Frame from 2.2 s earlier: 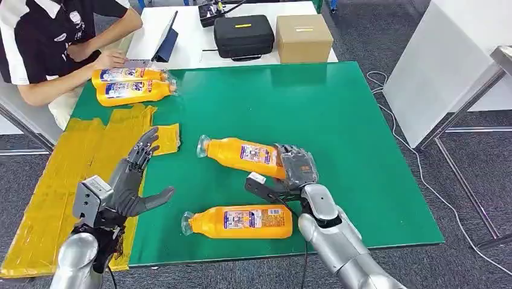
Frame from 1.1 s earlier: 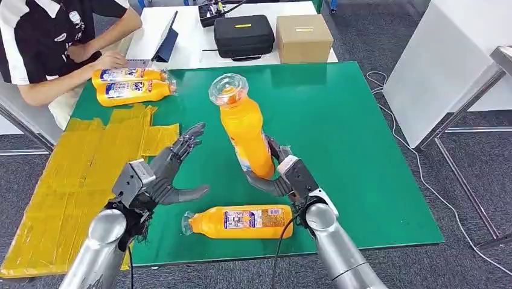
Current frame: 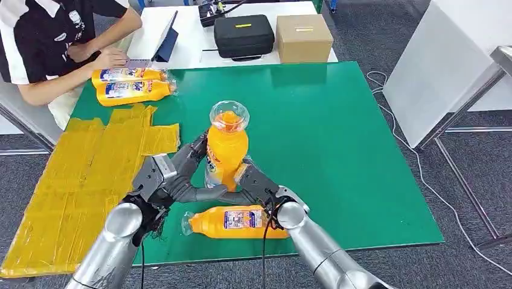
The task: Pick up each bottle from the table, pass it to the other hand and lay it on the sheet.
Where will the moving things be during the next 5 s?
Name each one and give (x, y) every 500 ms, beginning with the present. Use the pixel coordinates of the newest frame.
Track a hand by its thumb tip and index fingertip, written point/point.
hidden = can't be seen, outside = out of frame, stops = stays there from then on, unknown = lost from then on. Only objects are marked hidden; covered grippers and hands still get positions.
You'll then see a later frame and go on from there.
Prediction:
orange detergent bottle: (226, 152) (224, 151) (222, 150) (221, 152) (220, 152) (211, 148) (202, 145) (191, 142) (168, 135) (133, 147) (115, 164)
left robot hand: (226, 188)/(216, 129) (228, 186)/(215, 130) (230, 183)/(214, 131) (230, 183)/(216, 136) (230, 184)/(218, 137) (225, 178)/(219, 127) (219, 172)/(218, 120) (212, 163)/(207, 124) (194, 148)/(182, 128) (141, 161)/(134, 133) (119, 176)/(118, 145)
right robot hand: (216, 196)/(235, 157) (214, 194)/(234, 156) (213, 192)/(234, 155) (213, 193)/(234, 156) (213, 193)/(234, 155) (213, 187)/(228, 149) (213, 183)/(222, 143) (209, 190)/(215, 141) (207, 190)/(214, 134) (237, 177)/(246, 122) (251, 175)/(258, 120)

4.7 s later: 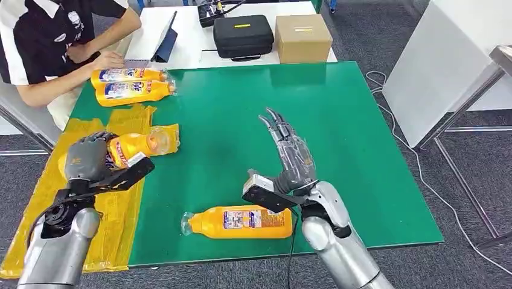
orange detergent bottle: (118, 152) (112, 171) (110, 183) (112, 179) (112, 175) (112, 178) (111, 182) (111, 182) (111, 182) (111, 181) (107, 148)
left robot hand: (120, 166)/(115, 135) (118, 182)/(120, 152) (117, 192)/(119, 164) (120, 190)/(122, 158) (124, 187)/(126, 152) (125, 168)/(126, 133) (130, 153)/(129, 117) (146, 156)/(139, 121) (154, 169)/(136, 132) (158, 180)/(137, 139) (158, 181)/(135, 141)
right robot hand: (250, 172)/(259, 117) (252, 177)/(258, 123) (246, 174)/(255, 118) (246, 170)/(255, 120) (247, 168)/(255, 121) (246, 168)/(254, 125) (244, 183)/(248, 139) (248, 217)/(244, 166) (260, 234)/(249, 180) (261, 235)/(250, 183) (253, 238)/(245, 191)
human hand on the left: (118, 54)/(126, 61) (118, 53)/(126, 60) (118, 53)/(126, 59) (119, 53)/(128, 60) (119, 52)/(128, 60) (118, 51)/(126, 59) (117, 50)/(124, 59) (117, 51)/(124, 59) (112, 79)/(113, 91) (97, 150)/(84, 170) (86, 132)/(80, 156)

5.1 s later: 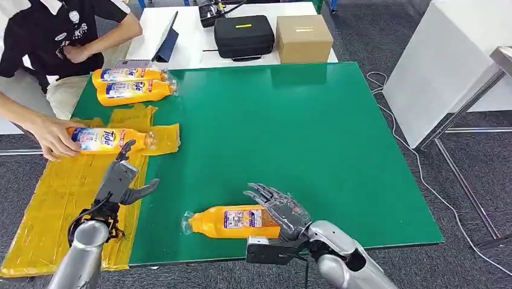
orange detergent bottle: (106, 141) (123, 107) (130, 104) (131, 105) (133, 106) (135, 105) (139, 105) stops
orange detergent bottle: (240, 222) (240, 222) (239, 218) (240, 213) (241, 208) (248, 170) (242, 133) (225, 130) (206, 134) (192, 138) (185, 143)
orange detergent bottle: (130, 77) (130, 76) (134, 72) (137, 73) (139, 73) stops
left robot hand: (158, 180)/(134, 141) (159, 182)/(137, 142) (159, 185)/(137, 145) (159, 187)/(136, 147) (158, 189)/(135, 150) (174, 184)/(157, 143) (209, 165)/(200, 117) (215, 159)/(208, 113) (216, 156)/(209, 114) (214, 156)/(208, 117) (210, 158)/(207, 124)
right robot hand: (251, 239)/(244, 192) (243, 240)/(242, 200) (246, 234)/(251, 192) (248, 231)/(254, 192) (249, 227)/(257, 192) (258, 198)/(269, 162) (247, 167)/(263, 129) (232, 166)/(246, 127) (218, 171)/(229, 131) (207, 175)/(216, 136) (201, 180)/(210, 142)
human hand on the left: (84, 125)/(80, 149) (104, 87)/(110, 108) (130, 72)/(138, 85) (126, 62)/(135, 72) (122, 52)/(133, 58) (114, 67)/(119, 85) (117, 57)/(126, 66) (118, 53)/(128, 60) (120, 51)/(129, 57) (118, 50)/(127, 57) (113, 50)/(118, 60)

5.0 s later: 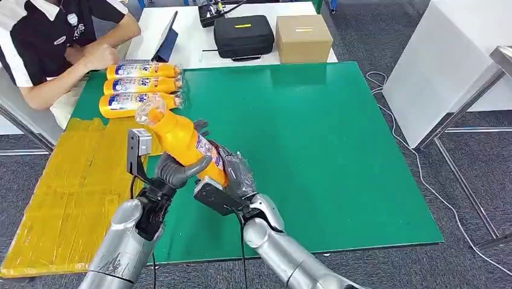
orange detergent bottle: (185, 143) (182, 143) (181, 140) (175, 140) (160, 141) (117, 147) (87, 164) (99, 177) (119, 179) (129, 179) (129, 179)
left robot hand: (210, 158)/(207, 124) (208, 156)/(203, 128) (205, 151)/(200, 123) (198, 149)/(191, 121) (179, 150)/(172, 121) (126, 161)/(124, 124) (100, 177)/(101, 142) (110, 187)/(111, 157) (135, 184)/(136, 154) (153, 177)/(155, 147) (161, 171)/(167, 140)
right robot hand: (201, 180)/(210, 142) (198, 180)/(204, 136) (200, 183)/(206, 137) (209, 183)/(217, 134) (229, 179)/(242, 128) (281, 168)/(314, 120) (303, 163)/(342, 114) (299, 165)/(336, 116) (294, 164)/(330, 115) (292, 163)/(326, 114) (292, 166)/(326, 117)
human hand on the left: (113, 50)/(118, 60) (118, 52)/(126, 61) (119, 53)/(129, 60) (119, 51)/(130, 59) (119, 50)/(129, 58) (116, 48)/(126, 55) (117, 49)/(126, 56) (118, 49)/(127, 57) (118, 49)/(128, 57) (118, 48)/(127, 56) (111, 42)/(118, 48)

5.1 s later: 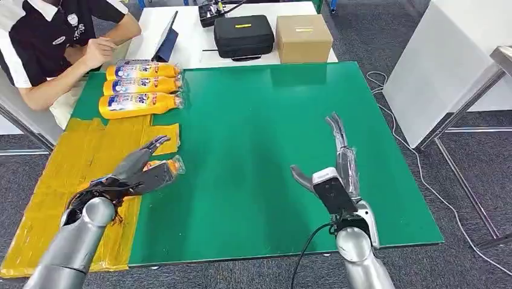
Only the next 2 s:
orange detergent bottle: (129, 179) (129, 179) (128, 182) (117, 135) (127, 76)
left robot hand: (162, 170)/(170, 138) (155, 177)/(170, 125) (201, 180)/(196, 124) (222, 172)/(207, 117) (213, 167)/(193, 115)
right robot hand: (292, 167)/(326, 118) (295, 173)/(330, 124) (280, 181)/(307, 126) (263, 174)/(294, 117) (262, 175)/(288, 118)
human hand on the left: (109, 41)/(116, 46) (94, 131)/(81, 144) (116, 162)/(117, 184) (104, 120)/(102, 148) (109, 66)/(114, 82)

